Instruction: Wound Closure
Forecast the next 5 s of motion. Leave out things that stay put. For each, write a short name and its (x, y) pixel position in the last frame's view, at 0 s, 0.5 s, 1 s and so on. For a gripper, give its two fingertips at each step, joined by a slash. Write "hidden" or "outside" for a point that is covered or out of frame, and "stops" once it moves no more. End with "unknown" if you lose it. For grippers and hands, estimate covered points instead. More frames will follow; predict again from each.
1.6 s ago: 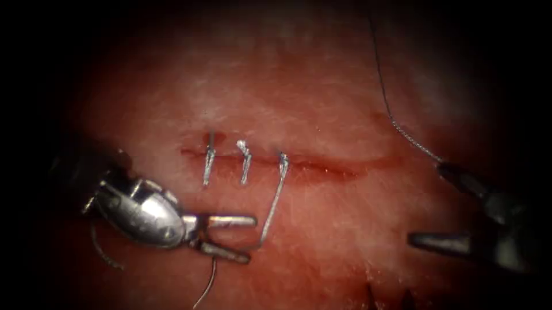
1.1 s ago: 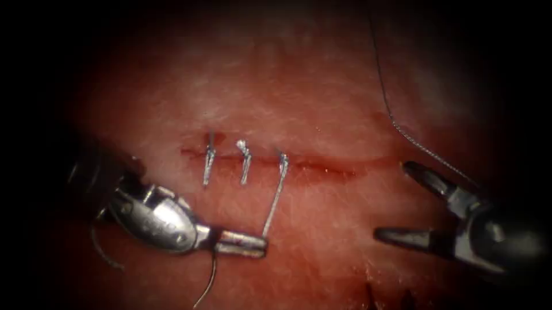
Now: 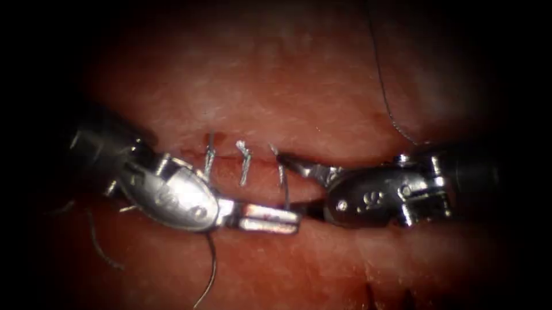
curved suture needle: (183, 245) (183, 245) (183, 245) (183, 245) (183, 245) (183, 245) (173, 249) (157, 257) (141, 265) (135, 268) (135, 268)
long braided suture thread: (387, 108) (387, 106) (387, 105) (387, 103) (388, 103) (390, 104) (392, 103) (396, 100) (400, 98) stops
short suture piece: (285, 205) (285, 205) (284, 205) (283, 206) (283, 210) (242, 183) (207, 153) (195, 137) (183, 120) (178, 113) (178, 113)
left gripper: (299, 219)/(298, 230) (298, 220)/(297, 231) (297, 221)/(296, 232) (297, 222)/(295, 233) (294, 229)/(292, 242) (249, 199)/(248, 211) (208, 152)/(211, 177) (187, 112)/(196, 160) (166, 73)/(180, 143) (180, 142)/(181, 208) (207, 260)/(185, 305)
right gripper: (279, 158)/(280, 208) (261, 152)/(260, 203) (244, 146)/(240, 198) (231, 141)/(224, 194) (237, 141)/(227, 198) (301, 138)/(287, 199) (344, 135)/(327, 198) (347, 134)/(330, 196) (351, 132)/(333, 194) stops

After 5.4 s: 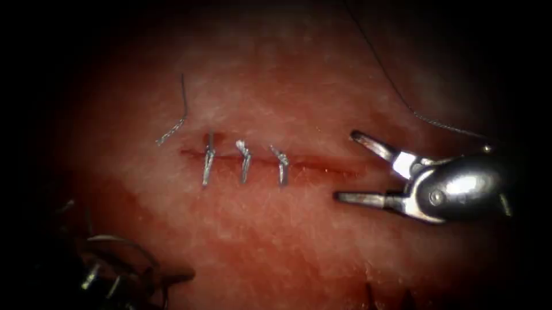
curved suture needle: (135, 268) (135, 268) (147, 271) (171, 269) (229, 196) (241, 205) (241, 206) (248, 191) (301, 175) (385, 161) (351, 169)
long braided suture thread: (402, 96) (402, 96) (403, 94) (409, 84) (259, 73) (246, 73) (246, 73) (249, 65) (305, 55) (397, 47) (379, 60)
left gripper: (193, 276)/(168, 309) (166, 255)/(146, 288) (192, 270)/(171, 302) (209, 270)/(202, 281) (278, 208)/(277, 214) (292, 221)/(292, 227) (293, 222)/(292, 228) (319, 208)/(275, 253) (319, 192)/(282, 267) (298, 176)/(309, 270) (283, 143)/(313, 209)
right gripper: (351, 135)/(335, 197) (351, 135)/(335, 197) (350, 135)/(334, 197) (351, 133)/(334, 195) (313, 113)/(289, 177) (230, 111)/(219, 168) (212, 142)/(216, 175) (218, 141)/(221, 162) (279, 118)/(279, 134) (373, 85)/(371, 101) (339, 94)/(336, 110)

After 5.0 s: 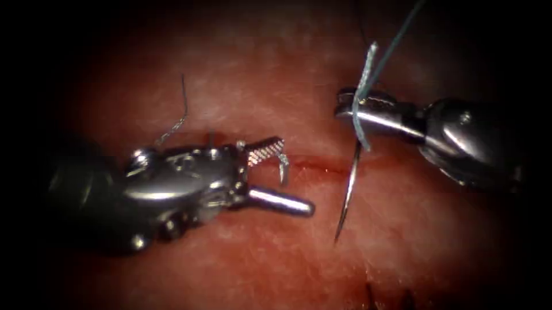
curved suture needle: (351, 169) (297, 180) (277, 190) (275, 190) (267, 177) (263, 170) (265, 170) (266, 174) (273, 177) (294, 170) (353, 148)
long braided suture thread: (379, 60) (339, 60) (331, 67) (344, 78) (360, 90) (363, 90) (370, 90) (375, 95) (386, 95) (405, 99) (427, 121)
left gripper: (283, 143)/(313, 209) (282, 160)/(314, 215) (297, 185)/(314, 219) (307, 197)/(309, 211) (296, 181)/(298, 191) (291, 173)/(293, 181) (293, 173)/(295, 181) (295, 173)/(298, 182) (301, 174)/(304, 184) (287, 156)/(313, 196) (278, 141)/(314, 225)
right gripper: (339, 94)/(336, 110) (285, 102)/(282, 121) (264, 112)/(261, 133) (274, 108)/(266, 143) (295, 79)/(276, 147) (284, 94)/(265, 175) (272, 91)/(258, 173) (265, 92)/(250, 147) (258, 110)/(251, 134) (282, 103)/(276, 127) (333, 102)/(331, 122)

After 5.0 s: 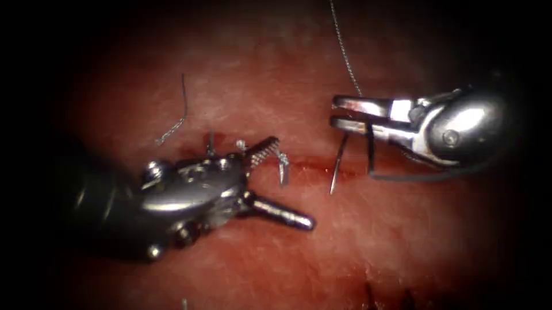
curved suture needle: (353, 148) (342, 132) (337, 129) (333, 138) (332, 146) (327, 166) (321, 187) (320, 188) (321, 177) (324, 165) (331, 151)
long braided suture thread: (427, 121) (428, 125) (421, 129) (410, 129) (407, 133) (388, 136) (369, 139) (367, 131) (376, 116) (385, 103) (390, 99)
left gripper: (278, 141)/(314, 225) (312, 194)/(332, 256) (308, 185)/(327, 241) (311, 189)/(330, 245) (310, 189)/(329, 245) (308, 187)/(328, 243) (306, 186)/(326, 241) (305, 185)/(325, 240) (305, 186)/(325, 240) (305, 187)/(325, 241) (304, 193)/(326, 245)
right gripper: (333, 102)/(331, 122) (326, 86)/(324, 103) (322, 84)/(319, 100) (318, 92)/(317, 108) (319, 101)/(317, 116) (312, 123)/(310, 137) (304, 146)/(302, 159) (302, 152)/(300, 164) (304, 146)/(302, 160) (307, 139)/(304, 154) (312, 123)/(309, 138)

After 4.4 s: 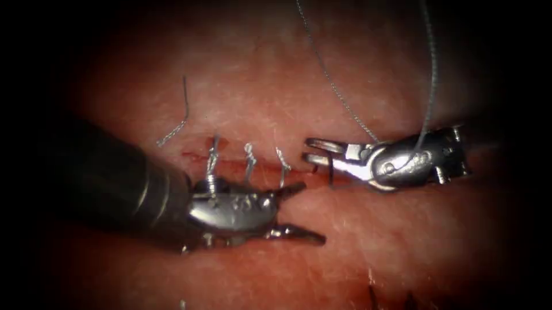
curved suture needle: (323, 168) (329, 154) (336, 140) (340, 128) (334, 124) (328, 128) (321, 167) (319, 199) (318, 177) (329, 169) (331, 189)
long braided suture thread: (384, 103) (389, 100) (395, 96) (396, 89) (377, 68) (361, 55) (354, 70) (362, 90) (351, 76) (344, 56) (351, 69)
left gripper: (305, 186)/(325, 240) (304, 192)/(325, 244) (303, 198)/(326, 248) (303, 203)/(326, 251) (306, 205)/(329, 253) (308, 206)/(329, 255) (302, 206)/(323, 254) (298, 204)/(318, 250) (303, 201)/(319, 249) (304, 201)/(320, 251) (306, 203)/(318, 254)
right gripper: (306, 142)/(303, 157) (311, 126)/(308, 141) (315, 110)/(313, 126) (318, 95)/(316, 111) (312, 81)/(311, 97) (306, 78)/(305, 94) (298, 119)/(296, 137) (298, 146)/(290, 183) (314, 108)/(303, 151) (312, 100)/(310, 111) (319, 124)/(314, 143)

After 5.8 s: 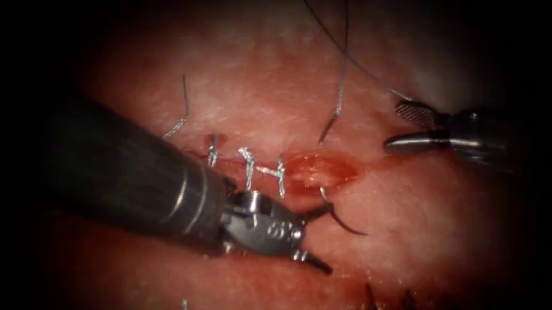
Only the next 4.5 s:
curved suture needle: (331, 183) (332, 183) (332, 181) (345, 211) (368, 248) (361, 214) (351, 201) (355, 202) (359, 199) (359, 199)
long braided suture thread: (347, 58) (349, 61) (324, 56) (300, 66) (298, 89) (311, 96) stops
left gripper: (332, 207)/(330, 272) (344, 201)/(346, 252) (356, 204)/(357, 229) (376, 233)/(378, 247) (399, 268)/(402, 282) (389, 250)/(389, 268) (378, 240)/(377, 258) (382, 241)/(380, 259) stops
right gripper: (396, 107)/(385, 143) (395, 108)/(384, 144) (389, 110)/(377, 146) (386, 111)/(375, 147) (384, 111)/(372, 148) (378, 123)/(378, 161) (352, 148)/(360, 184) (328, 152)/(342, 183) (322, 153)/(340, 177) (325, 159)/(335, 172)

